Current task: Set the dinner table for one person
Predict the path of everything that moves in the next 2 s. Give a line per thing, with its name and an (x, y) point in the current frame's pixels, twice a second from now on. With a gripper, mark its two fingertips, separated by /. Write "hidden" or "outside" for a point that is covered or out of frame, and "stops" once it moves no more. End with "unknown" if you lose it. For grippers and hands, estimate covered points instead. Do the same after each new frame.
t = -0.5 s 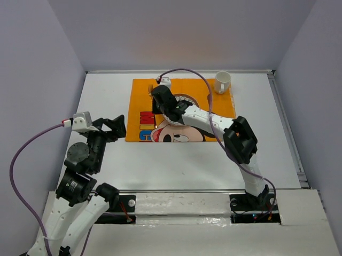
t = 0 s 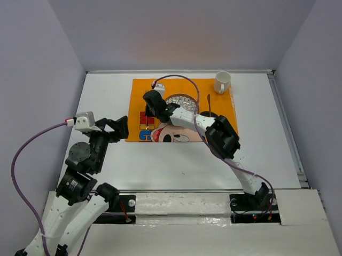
robot's left gripper: (107, 118)/(126, 116) (107, 118)/(126, 116) (107, 118)/(126, 116) (104, 118)/(123, 117) (101, 108)/(121, 109)
robot's right gripper: (148, 110)/(148, 110) (147, 112)/(147, 112) (145, 113)/(151, 113) (147, 100)/(164, 98) (221, 116)/(237, 111)

